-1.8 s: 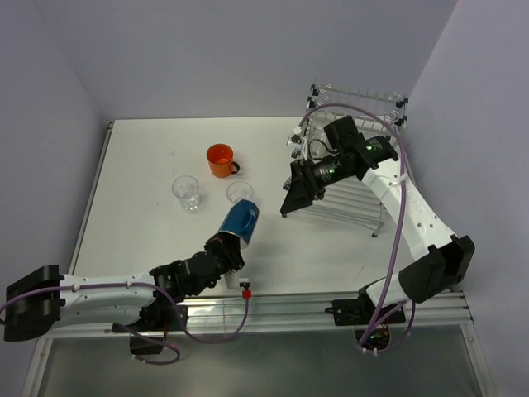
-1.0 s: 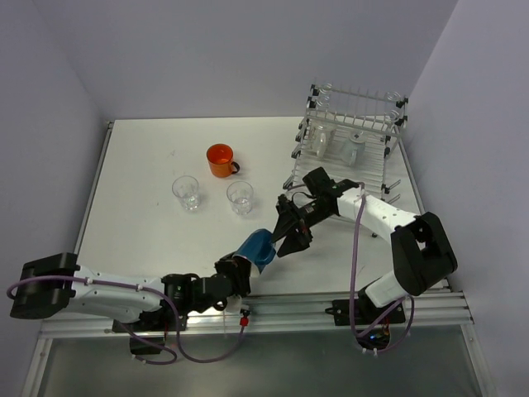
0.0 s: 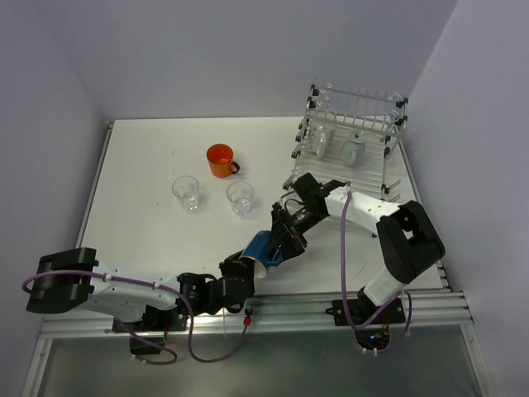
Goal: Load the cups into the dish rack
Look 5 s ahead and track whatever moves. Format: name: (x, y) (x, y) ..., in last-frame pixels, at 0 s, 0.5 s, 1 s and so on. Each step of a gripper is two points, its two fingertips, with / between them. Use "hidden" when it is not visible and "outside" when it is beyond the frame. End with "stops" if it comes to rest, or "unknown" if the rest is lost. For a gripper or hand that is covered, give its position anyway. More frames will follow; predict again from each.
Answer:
blue mug: (262, 253) (261, 252) (259, 244) (263, 229) (273, 208) (291, 186) (316, 163) (336, 160) (327, 161) (320, 167) (318, 166)
robot's left gripper: (255, 249)/(251, 249) (254, 248)/(250, 248) (263, 245)/(249, 245) (268, 242)/(248, 242) (266, 243)/(246, 245) (250, 232)/(233, 244) (231, 157)/(241, 187) (186, 130)/(216, 143) (184, 135)/(209, 136) (183, 134)/(208, 136) (181, 138)/(205, 138)
robot's right gripper: (265, 252)/(274, 262) (268, 258)/(271, 261) (267, 254)/(269, 257) (272, 239)/(274, 242) (281, 220)/(283, 222) (298, 202)/(300, 202) (319, 180)/(322, 180) (340, 177)/(344, 176) (333, 175)/(337, 174) (325, 181)/(329, 179) (323, 180)/(327, 179)

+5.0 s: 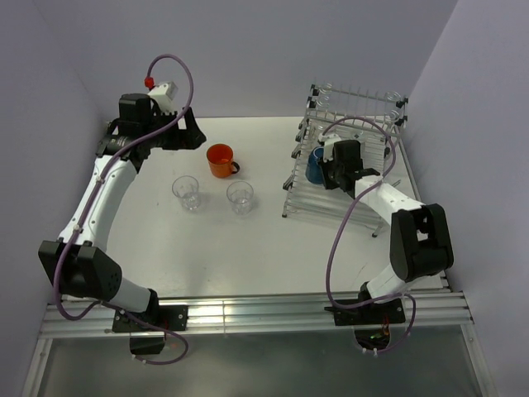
orange mug: (222, 160) (222, 160) (222, 160) (222, 160) (222, 160) (223, 162) (220, 148) (209, 125) (210, 142) (216, 145) (221, 153)
robot's left gripper: (181, 138)/(205, 138) (179, 137)/(205, 137) (189, 129)/(212, 129) (203, 150)/(221, 152) (206, 159)/(218, 162) (215, 160)/(218, 161) (212, 143)/(215, 145) (195, 104)/(199, 106) (198, 120)/(202, 123) (206, 123)/(209, 126) (214, 129)/(217, 133)
robot's right gripper: (323, 180)/(327, 179) (318, 179)/(329, 176) (314, 174)/(339, 168) (320, 159)/(347, 154) (319, 160)/(346, 155) (314, 157)/(341, 153) (306, 150)/(331, 148) (280, 143)/(293, 144) (251, 160)/(252, 163) (233, 169)/(230, 174) (223, 174)/(221, 178)

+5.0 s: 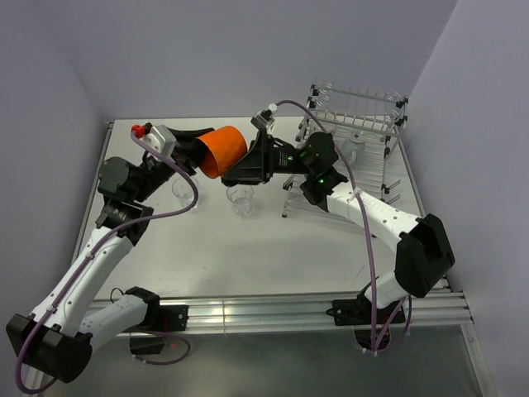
orange mug: (222, 153) (220, 151) (228, 145) (263, 142) (317, 158) (351, 171) (356, 172) stops
robot's left gripper: (214, 129)/(217, 133) (212, 129)/(216, 132) (206, 123)/(223, 142) (195, 132)/(218, 156) (203, 149)/(227, 166) (204, 159)/(229, 168) (199, 154)/(226, 160) (199, 154)/(226, 159) (197, 155)/(225, 160) (197, 156)/(225, 161) (206, 170)/(227, 179)
robot's right gripper: (223, 174)/(221, 178) (223, 174)/(222, 175) (229, 168)/(229, 169) (258, 160)/(258, 161) (325, 175)/(328, 175) (356, 191)/(360, 190) (360, 185)/(363, 185) (356, 190)/(360, 189) (355, 190)/(358, 190) (348, 187)/(365, 185) (350, 178)/(378, 175)

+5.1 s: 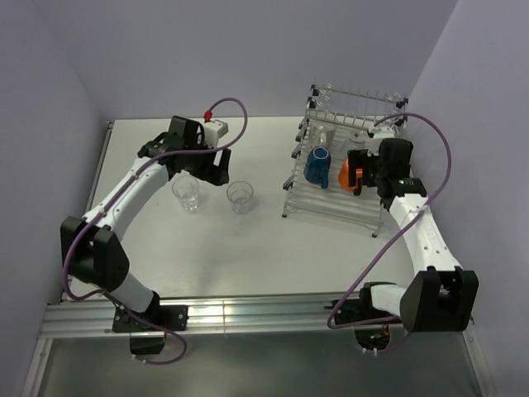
clear glass tumbler: (241, 198) (241, 198) (241, 198) (241, 197) (226, 162) (215, 164) (208, 173) (210, 181) stops
robot's left gripper: (208, 172)/(228, 181) (218, 180)/(235, 189) (229, 185)/(238, 189) (235, 190)/(235, 191) (217, 152)/(218, 153) (200, 155)/(201, 156) (195, 174)/(196, 174) stops
robot's right gripper: (351, 174)/(380, 171) (347, 164)/(376, 160) (342, 165)/(369, 160) (333, 166)/(358, 163) (319, 161)/(338, 161) (287, 153)/(292, 156) (248, 165)/(248, 171) (234, 169)/(229, 173) (228, 168)/(223, 175) (222, 170)/(217, 174) (221, 171)/(217, 174)

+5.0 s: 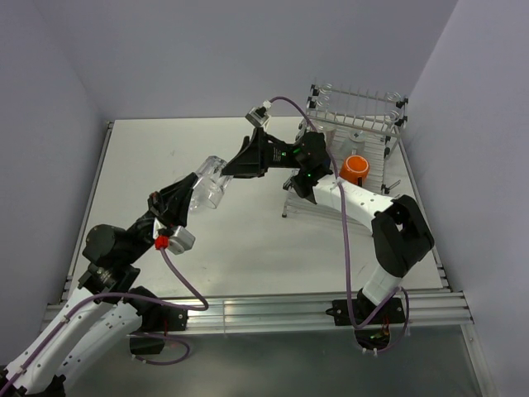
clear glass tumbler: (211, 182) (212, 183) (212, 183) (222, 176) (231, 169) (284, 138) (361, 106) (378, 100) stops
robot's left gripper: (197, 175)/(198, 176) (199, 176)/(200, 176) (200, 176)/(200, 176) (193, 169)/(208, 185) (184, 166)/(208, 192) (181, 169)/(206, 197) (184, 170)/(210, 197) (180, 171)/(208, 196) (181, 175)/(209, 199) stops
robot's right gripper: (221, 171)/(217, 174) (220, 171)/(214, 174) (218, 170)/(214, 174) (218, 172)/(213, 174) (235, 157)/(239, 159) (287, 129)/(305, 122) (352, 94)/(377, 88) (370, 83)/(395, 80) stops

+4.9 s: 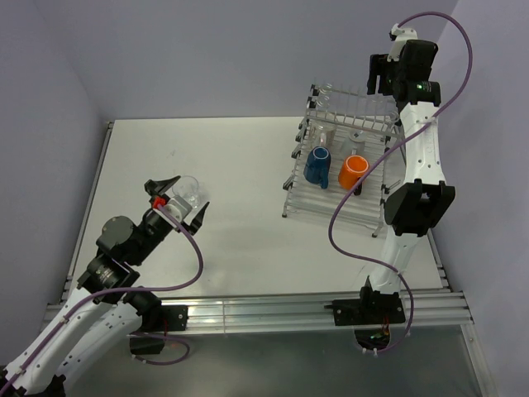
robot's left gripper: (181, 177)/(209, 201) (182, 177)/(209, 201) (184, 178)/(211, 202) (186, 178)/(212, 202) (187, 178)/(213, 202) (187, 178)/(213, 202) (187, 178)/(213, 202) (187, 178)/(213, 202) (187, 181)/(213, 202) (174, 176)/(199, 187) (187, 185)/(200, 191)
robot's right gripper: (369, 84)/(393, 81) (369, 84)/(393, 82) (368, 85)/(392, 83) (368, 86)/(392, 84) (369, 86)/(393, 84) (371, 86)/(395, 85) (370, 85)/(397, 84) (369, 84)/(399, 83) (371, 82)/(402, 80) (380, 80)/(416, 78) (363, 108)/(395, 104)

